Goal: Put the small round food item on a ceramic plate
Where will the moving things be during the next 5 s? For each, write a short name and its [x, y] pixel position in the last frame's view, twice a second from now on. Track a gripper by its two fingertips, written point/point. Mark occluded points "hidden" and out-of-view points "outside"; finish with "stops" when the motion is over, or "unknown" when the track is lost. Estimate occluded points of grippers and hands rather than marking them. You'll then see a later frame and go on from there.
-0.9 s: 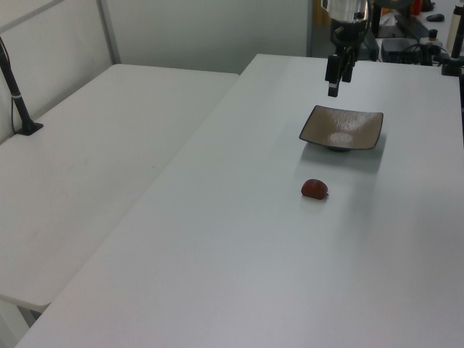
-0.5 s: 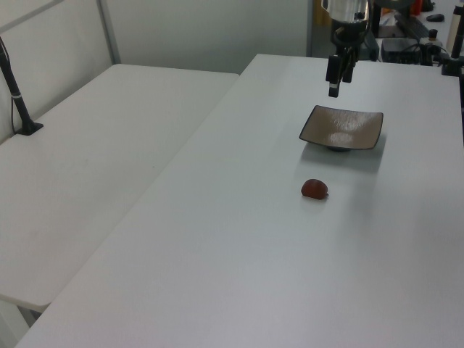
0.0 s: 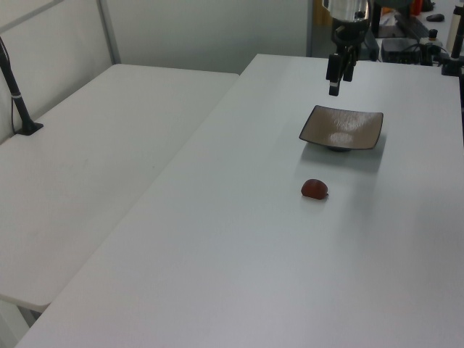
small round reddish-brown food item: [315, 189] [315, 189] [315, 189] [315, 189] [315, 189] [316, 174] [321, 151] [328, 127] [332, 130] [334, 132] [335, 133]
gripper: [347, 82]/[334, 96] [344, 87]/[332, 100] [318, 133]/[308, 148] [313, 169]/[306, 187] [318, 187]/[313, 204] [314, 190]/[312, 195] [322, 153]/[320, 158] [331, 124]/[330, 127] [335, 128]/[333, 132] [336, 122]/[329, 140] [335, 112]/[325, 131]

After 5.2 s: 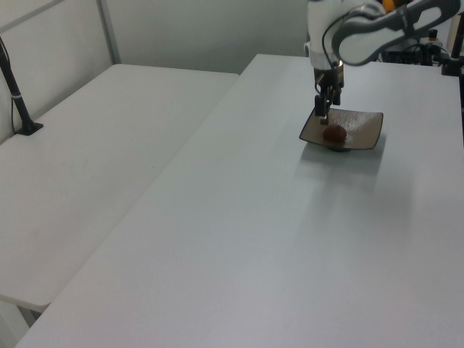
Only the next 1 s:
gripper: [337, 105]/[326, 123] [341, 93]/[327, 105] [349, 78]/[337, 90]

